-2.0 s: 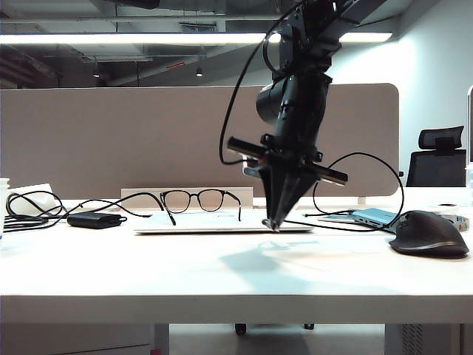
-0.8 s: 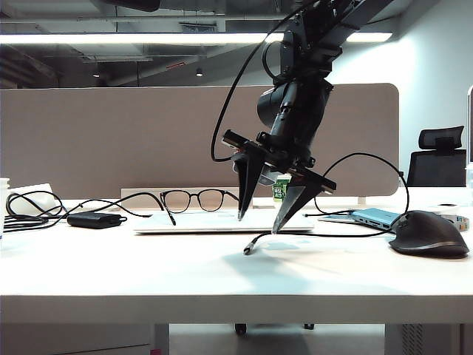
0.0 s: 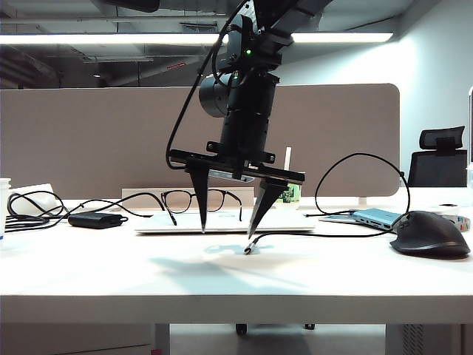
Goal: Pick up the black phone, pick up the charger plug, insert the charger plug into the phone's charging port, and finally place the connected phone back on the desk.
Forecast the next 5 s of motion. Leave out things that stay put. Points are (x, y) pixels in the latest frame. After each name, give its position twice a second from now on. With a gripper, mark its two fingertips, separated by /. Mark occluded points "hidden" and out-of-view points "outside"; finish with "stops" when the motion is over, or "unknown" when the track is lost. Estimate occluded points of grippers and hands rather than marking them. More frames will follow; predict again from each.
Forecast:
black phone: (133, 1) (133, 1) (133, 1) (133, 1) (133, 0) (133, 4) (135, 13) (164, 9) (193, 6) (203, 1) hidden
charger plug on black cable: (250, 248) (248, 248) (248, 248) (249, 248) (255, 236) (269, 162) (276, 65) hidden hidden hidden hidden
robot's right gripper: (206, 233)/(250, 240) (227, 234)/(270, 238) (226, 246)/(269, 252) (248, 255)/(257, 256) (254, 253)/(258, 253) (265, 163)/(268, 164) (274, 58)/(277, 60) outside outside outside outside

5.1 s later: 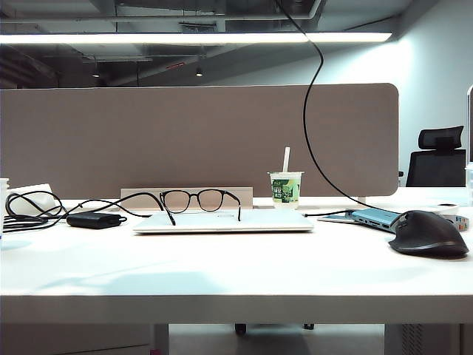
black phone: hidden hidden hidden hidden hidden hidden hidden hidden (214, 138) (213, 188) (209, 229)
robot's left gripper: outside outside outside outside outside outside outside outside (216, 118)/(218, 114) (211, 200)/(214, 197) (186, 242)/(216, 213)

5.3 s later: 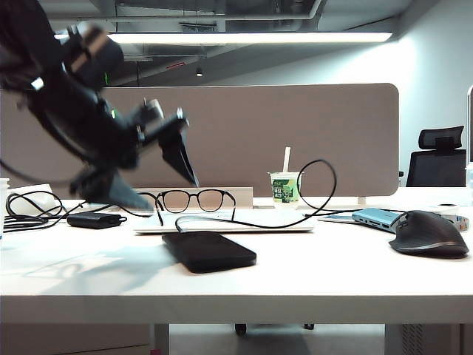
robot's left gripper: (158, 210)/(202, 184) (122, 61)/(124, 60) (65, 37)/(67, 36) (9, 78)/(11, 77) (4, 79)/(6, 78) (9, 93)/(11, 92) outside/(1, 63) outside outside outside outside
robot's right gripper: outside (309, 8)/(311, 9) (339, 8)/(340, 9) (385, 43)/(386, 43) (419, 61)/(423, 61) (420, 69)/(428, 69) stops

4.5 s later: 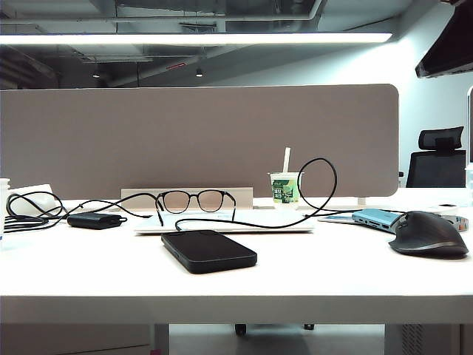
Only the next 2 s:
robot's right gripper: (420, 68)/(428, 69) (420, 68)/(428, 69) (435, 72)/(443, 72) outside outside

